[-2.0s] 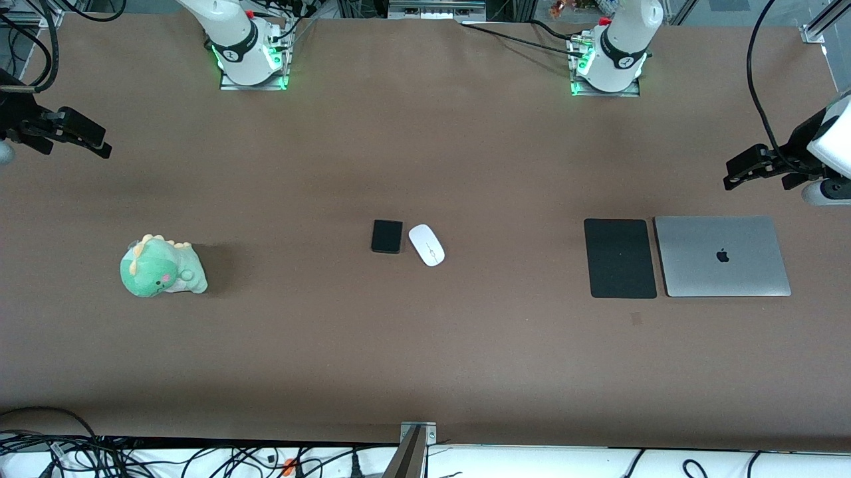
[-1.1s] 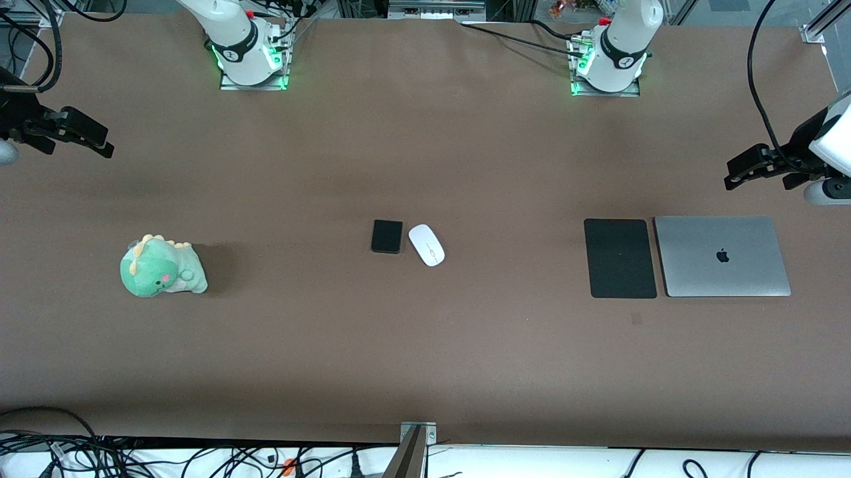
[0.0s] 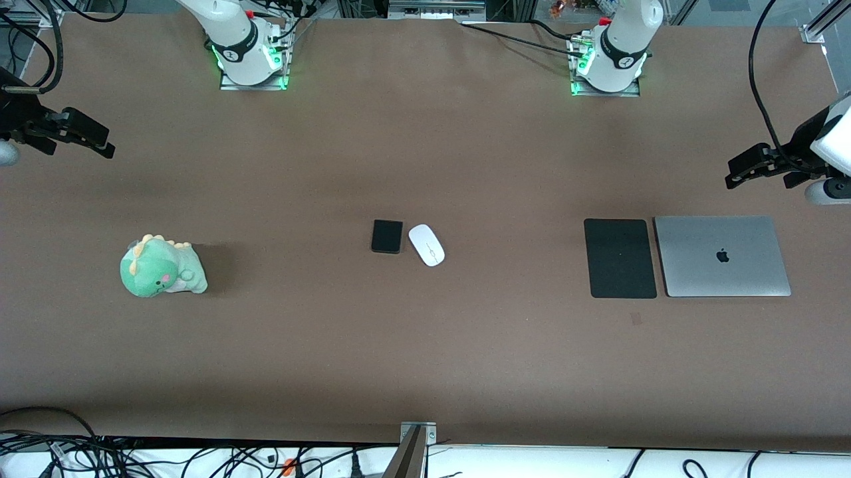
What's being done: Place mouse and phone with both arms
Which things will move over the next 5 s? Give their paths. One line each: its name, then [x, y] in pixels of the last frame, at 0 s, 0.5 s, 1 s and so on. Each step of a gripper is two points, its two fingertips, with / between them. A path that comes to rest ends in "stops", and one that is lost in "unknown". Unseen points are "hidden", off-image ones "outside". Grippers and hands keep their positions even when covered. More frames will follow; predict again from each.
robot's left gripper: [730, 183]/[783, 182] [730, 183]/[783, 182] [729, 183]/[783, 182] [727, 184]/[781, 183] [726, 184]/[780, 183] [651, 211]/[697, 199] [528, 240]/[566, 223] [475, 240]/[509, 221] [424, 245]/[453, 225] [416, 254]/[442, 233] [413, 255]/[439, 234]

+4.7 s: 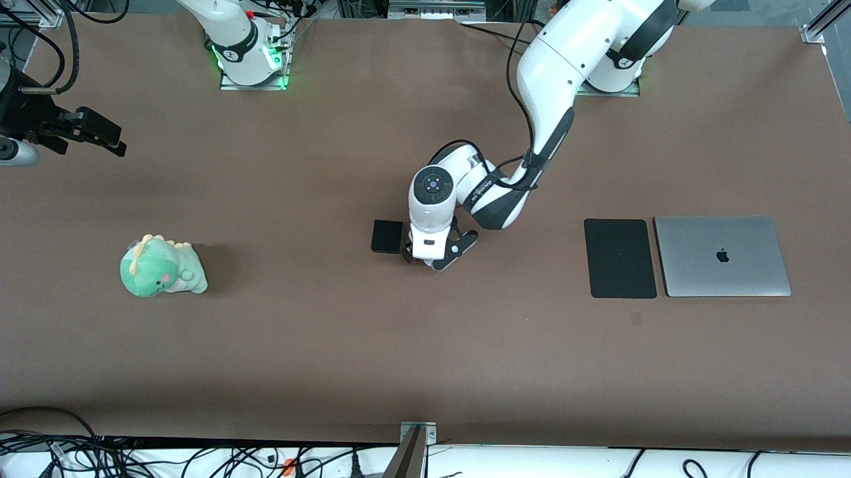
robot's left gripper: [415, 256]/[440, 234] [413, 254]/[438, 233] [417, 251]/[433, 237] [445, 267]/[464, 254] [521, 280]/[544, 267] [590, 278]/[616, 270] [611, 257]/[638, 254] [624, 251]/[649, 253] [620, 245]/[644, 247] [610, 250]/[633, 250] [608, 253]/[637, 253]
robot's right gripper: [68, 150]/[122, 152] [73, 149]/[127, 151] [79, 150]/[132, 151] [83, 152]/[136, 153] [121, 159]/[173, 160] [209, 195]/[255, 201] [286, 227]/[327, 235] [334, 239]/[371, 248] [358, 242]/[393, 249] [366, 241]/[399, 247] [368, 236]/[402, 241]

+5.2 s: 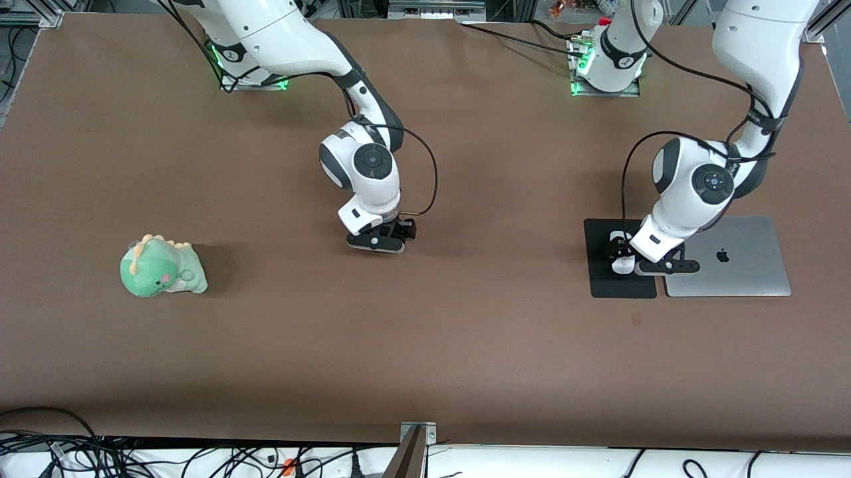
small black phone: [387, 236] [387, 236] [387, 236] [358, 247] [286, 261] [243, 269] [241, 269] [246, 270] stops
robot's left gripper: [612, 259]/[647, 260] [647, 256]/[689, 257] [692, 225]/[741, 225] [721, 207]/[776, 206] [724, 206]/[781, 206] [723, 211]/[775, 211] [730, 214]/[783, 214] stops
robot's right gripper: [368, 236]/[402, 241] [368, 236]/[401, 241] [372, 238]/[399, 241] [345, 247]/[374, 251] [280, 264]/[311, 264] [208, 269]/[237, 272] [223, 268]/[250, 271] [234, 271]/[261, 273] [231, 274]/[265, 277] [200, 273]/[239, 277] [142, 226]/[187, 226]

